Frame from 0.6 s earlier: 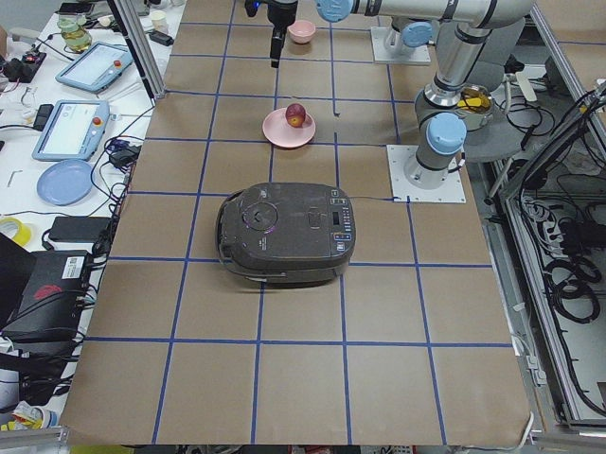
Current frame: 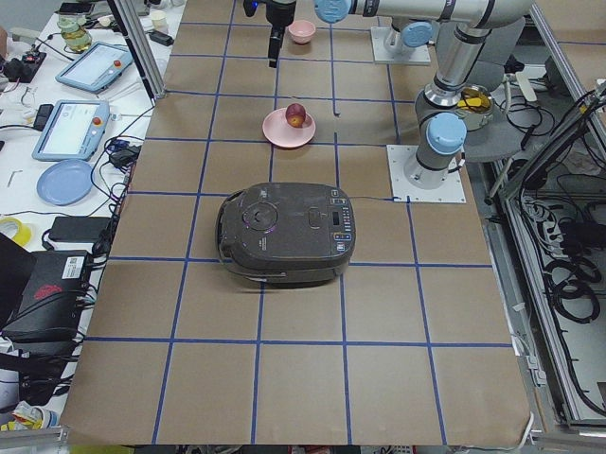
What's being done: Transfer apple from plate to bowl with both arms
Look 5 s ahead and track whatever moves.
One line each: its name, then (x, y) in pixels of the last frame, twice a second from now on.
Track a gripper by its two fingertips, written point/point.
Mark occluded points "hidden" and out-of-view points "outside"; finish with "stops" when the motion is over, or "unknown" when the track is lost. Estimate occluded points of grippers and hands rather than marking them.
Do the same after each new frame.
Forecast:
red apple: (295, 115) (295, 115) (295, 115) (295, 115) (295, 115) (295, 115) (295, 115) (295, 115) (293, 112) (291, 109) (286, 102)
left gripper: (273, 67)/(274, 62) (273, 67)/(274, 62) (273, 67)/(274, 63) (274, 69)/(275, 64) (275, 72)/(276, 66) (279, 86)/(280, 79) (283, 100)/(284, 91) (287, 113)/(288, 102) (284, 113)/(286, 103) (282, 114)/(285, 103) (276, 108)/(279, 97)

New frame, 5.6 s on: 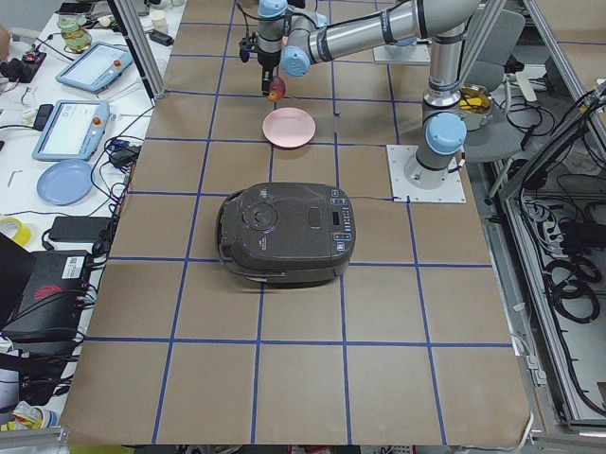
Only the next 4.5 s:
red apple: (276, 89) (277, 84) (279, 78) (285, 65) (294, 49) (295, 59) (296, 65) stops
left gripper: (266, 96)/(269, 85) (269, 91)/(271, 80) (271, 86)/(274, 75) (279, 73)/(281, 62) (289, 57)/(291, 46) (289, 62)/(291, 52) (288, 66)/(291, 56) (285, 66)/(287, 57) (282, 68)/(284, 59) (279, 72)/(281, 63)
right gripper: (301, 44)/(301, 40) (300, 52)/(300, 48) (299, 60)/(299, 55) (298, 62)/(298, 57) (298, 61)/(298, 56) (298, 61)/(298, 56) (299, 58)/(299, 53) (299, 50)/(299, 45) (300, 44)/(300, 39) outside

